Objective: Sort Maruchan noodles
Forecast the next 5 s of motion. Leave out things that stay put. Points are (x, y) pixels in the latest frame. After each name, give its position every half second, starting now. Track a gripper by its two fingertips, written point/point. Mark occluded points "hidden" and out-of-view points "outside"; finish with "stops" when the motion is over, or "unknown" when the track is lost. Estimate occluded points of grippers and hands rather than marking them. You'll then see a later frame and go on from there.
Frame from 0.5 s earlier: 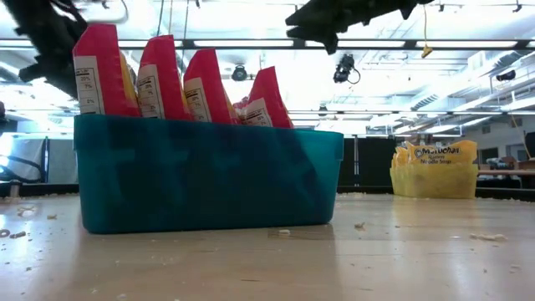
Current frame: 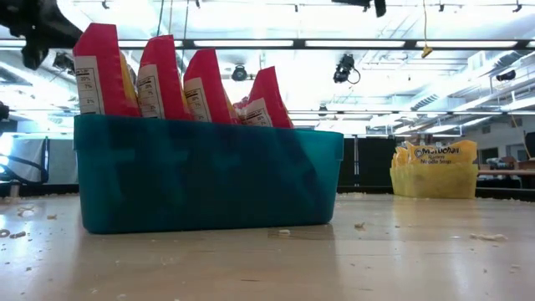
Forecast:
robot's left gripper: (98, 54)/(98, 52) (118, 24)/(117, 23) outside (113, 13)/(111, 11) (120, 31)/(118, 29) (133, 37)/(132, 35) (124, 38)/(122, 37) (116, 12)/(114, 11) (124, 41)/(122, 40) stops
robot's right gripper: outside/(329, 0) (330, 7)/(330, 11) (392, 38)/(390, 42) (418, 15)/(415, 20) outside (441, 3)/(437, 9) (437, 31)/(433, 36) (432, 35)/(428, 40) (414, 63)/(412, 66) stops

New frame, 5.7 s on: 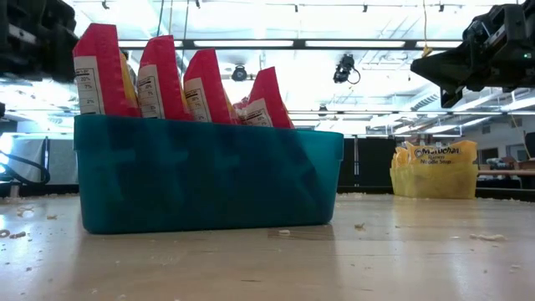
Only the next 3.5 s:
robot's left gripper: (128, 62)/(126, 61) (134, 71)/(132, 70) (122, 63)/(120, 62) (118, 59)/(116, 58) stops

